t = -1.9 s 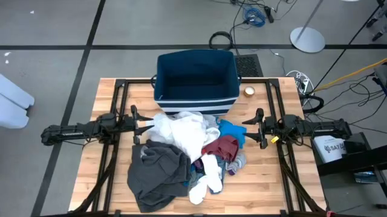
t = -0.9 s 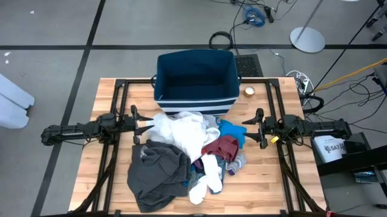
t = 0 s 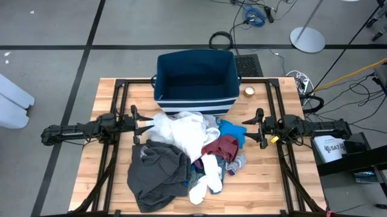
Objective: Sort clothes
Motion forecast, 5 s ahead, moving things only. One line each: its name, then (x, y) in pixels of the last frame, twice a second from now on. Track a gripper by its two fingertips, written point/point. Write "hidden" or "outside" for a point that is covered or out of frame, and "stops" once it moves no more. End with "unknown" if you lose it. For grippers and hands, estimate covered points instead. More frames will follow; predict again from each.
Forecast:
robot's left gripper: (154, 120)/(155, 126) (154, 120)/(155, 126) (154, 120)/(155, 126) (154, 120)/(155, 126) (154, 120)/(155, 126) (154, 120)/(155, 126) (155, 121)/(155, 126) (145, 109)/(145, 115) (152, 111)/(152, 118) (163, 130)/(162, 136) (163, 147)/(161, 154)
robot's right gripper: (242, 133)/(241, 123) (242, 133)/(241, 123) (242, 133)/(241, 123) (242, 133)/(242, 123) (243, 132)/(242, 123) (248, 125)/(246, 116) (252, 118)/(249, 111) (252, 114)/(250, 105) (224, 124)/(221, 113) (203, 145)/(202, 135) (199, 148)/(198, 138)

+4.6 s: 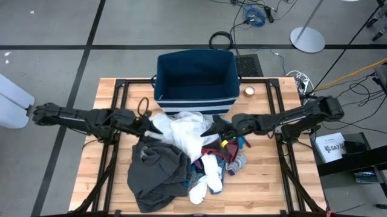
dark gray shorts: (158, 174) (158, 174) (158, 174) (158, 175) (159, 173) (160, 171) (148, 150) (137, 129) (142, 115) (156, 113) (152, 105)
robot's left gripper: (163, 136)/(162, 142) (164, 145)/(163, 152) (166, 149)/(164, 156) (167, 153)/(167, 154) (168, 153)/(168, 153) (155, 141)/(155, 141) (130, 127)/(130, 128) (103, 92)/(103, 93) (102, 72)/(101, 73) (131, 58)/(130, 59) (122, 47)/(122, 48)
robot's right gripper: (202, 146)/(200, 136) (199, 148)/(198, 138) (200, 150)/(198, 140) (200, 150)/(198, 140) (200, 150)/(198, 140) (200, 152)/(199, 142) (200, 152)/(199, 141) (200, 152)/(199, 141) (190, 149)/(188, 139) (179, 169)/(176, 157) (175, 164)/(173, 152)

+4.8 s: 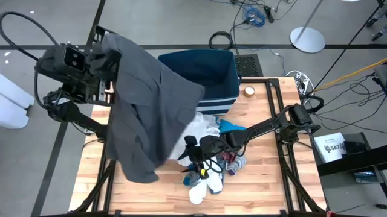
dark gray shorts: (149, 107) (157, 101) (164, 98) (161, 103) (160, 110) (161, 106) (166, 111) (177, 86) (180, 59) (181, 44) (177, 54)
robot's left gripper: (119, 44)/(119, 46) (127, 49)/(127, 51) (128, 51)/(128, 52) (130, 53)/(130, 54) (131, 55)/(131, 56) (133, 56)/(133, 57) (141, 61)/(141, 63) (146, 37)/(147, 38) outside outside outside
robot's right gripper: (182, 172)/(178, 161) (173, 153)/(174, 141) (181, 142)/(185, 132) (181, 143)/(185, 132) (177, 155)/(178, 144) (172, 149)/(173, 139) (176, 141)/(176, 141) (199, 93)/(199, 93) (207, 46)/(207, 46) (206, 23)/(206, 23) (197, 62)/(197, 62)

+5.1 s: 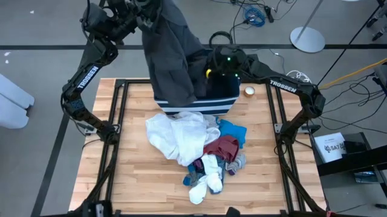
dark gray shorts: (175, 58) (181, 60) (178, 60) (194, 70) (202, 77) (201, 80) stops
robot's left gripper: outside outside (174, 5)/(174, 5) (205, 38)/(205, 38) (202, 68)/(202, 69) (186, 78)/(187, 79) (183, 79)/(183, 80) (171, 69)/(173, 74) (173, 85)/(174, 91) (172, 120)/(171, 128) (179, 141)/(175, 147)
robot's right gripper: (199, 66)/(199, 66) (210, 77)/(211, 74) (222, 69)/(227, 60) (245, 56)/(251, 47) (248, 63)/(254, 54) (249, 65)/(255, 55) (248, 63)/(254, 54) (249, 63)/(254, 54) (248, 63)/(254, 54) (241, 81)/(245, 72) (234, 91)/(238, 82)

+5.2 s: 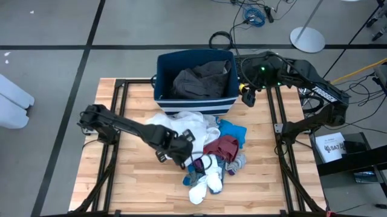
white garment: (182, 136) (182, 136) (182, 136) (182, 136) (181, 132) (175, 121) (169, 111) (168, 117) (174, 129) stops
robot's left gripper: (186, 145)/(180, 149) (188, 147)/(182, 148) (185, 147)/(185, 147) (190, 139)/(190, 139) (199, 118)/(199, 118) (182, 83)/(182, 83) (141, 57)/(141, 57) (141, 78)/(141, 78) (173, 94)/(173, 94) (183, 99)/(183, 99) (187, 105)/(187, 105)
robot's right gripper: (235, 92)/(238, 83) (235, 92)/(238, 83) (235, 92)/(238, 83) (235, 92)/(238, 83) (239, 95)/(241, 86) (233, 106)/(233, 96) (210, 124)/(209, 114) (194, 141)/(191, 129) (181, 142)/(177, 139) (181, 136)/(175, 137) (179, 136)/(173, 136)

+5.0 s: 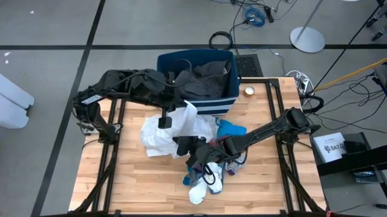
white garment: (175, 131) (176, 132) (179, 132) (191, 128) (196, 126) (198, 126) (198, 126) (198, 127) (197, 127) (196, 120) (193, 99)
robot's left gripper: (187, 105)/(187, 105) (187, 104)/(187, 106) (174, 103)/(173, 110) (169, 111)/(167, 118) (169, 132)/(167, 138) (167, 130)/(166, 135) (167, 127)/(166, 133) (167, 133)/(166, 137) (172, 134)/(172, 134) (167, 104)/(167, 104) (141, 56)/(141, 56)
robot's right gripper: (179, 136)/(173, 136) (177, 134)/(177, 134) (188, 124)/(188, 124) (225, 105)/(225, 105) (238, 101)/(238, 101) (238, 101)/(238, 101) (237, 101)/(237, 101) (237, 101)/(237, 101) (235, 105)/(235, 105) (226, 94)/(226, 94) (244, 65)/(244, 65)

